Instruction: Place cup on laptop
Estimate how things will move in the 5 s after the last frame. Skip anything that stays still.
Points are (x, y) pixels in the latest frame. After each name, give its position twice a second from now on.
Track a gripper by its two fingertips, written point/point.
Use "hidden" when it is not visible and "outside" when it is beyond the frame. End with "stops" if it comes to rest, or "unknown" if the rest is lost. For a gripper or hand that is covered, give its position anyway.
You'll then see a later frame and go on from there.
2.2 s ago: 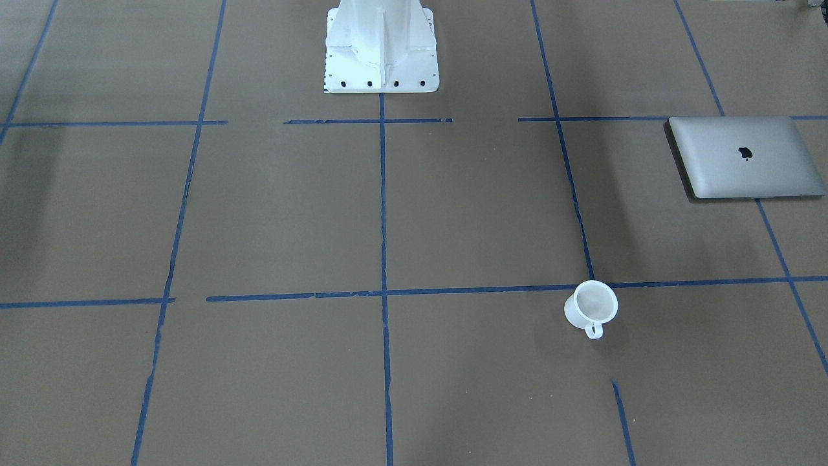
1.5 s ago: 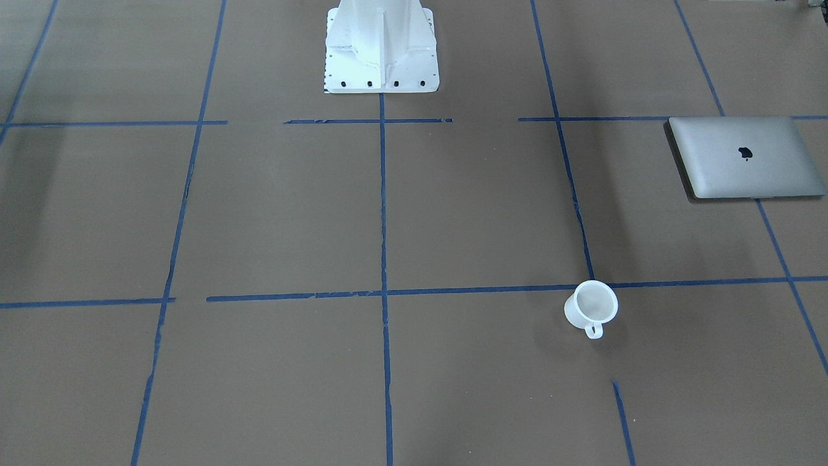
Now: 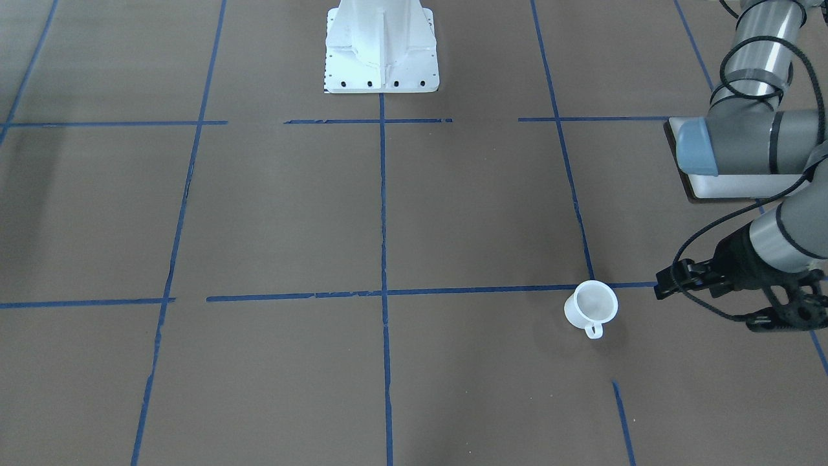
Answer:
white cup: (591, 307) (591, 307) (591, 307) (596, 305) (606, 302) (665, 268) (715, 217) (757, 161) (779, 134) (778, 139) (776, 143)
black robot gripper: (668, 283)/(690, 283) (610, 317)/(632, 317) (588, 330)/(604, 330) (594, 329)/(605, 329) (606, 325)/(614, 325) (665, 289)/(673, 289) (715, 236)/(723, 236) (756, 179)/(764, 179) (777, 151)/(785, 151) (777, 155)/(784, 155) (774, 158)/(783, 158)

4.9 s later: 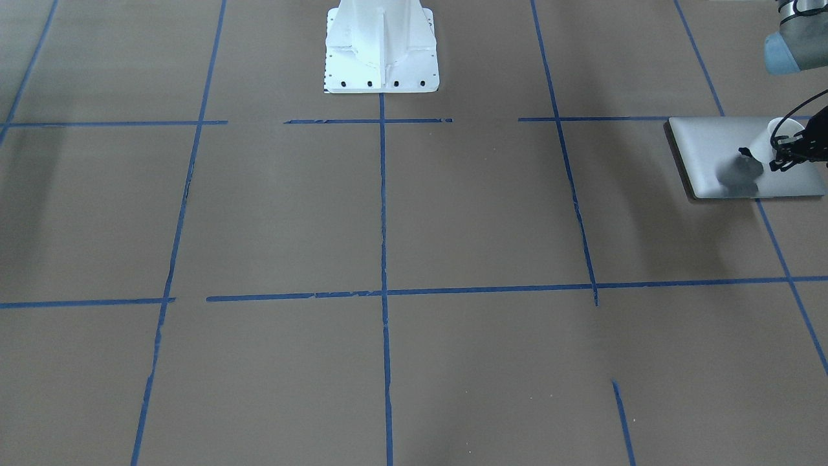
white cup: (778, 142) (772, 145) (766, 147) stops
black robot gripper: (776, 158)/(784, 158) (769, 159)/(781, 159) (762, 161)/(777, 161) (757, 162)/(775, 162) outside outside outside outside outside outside outside

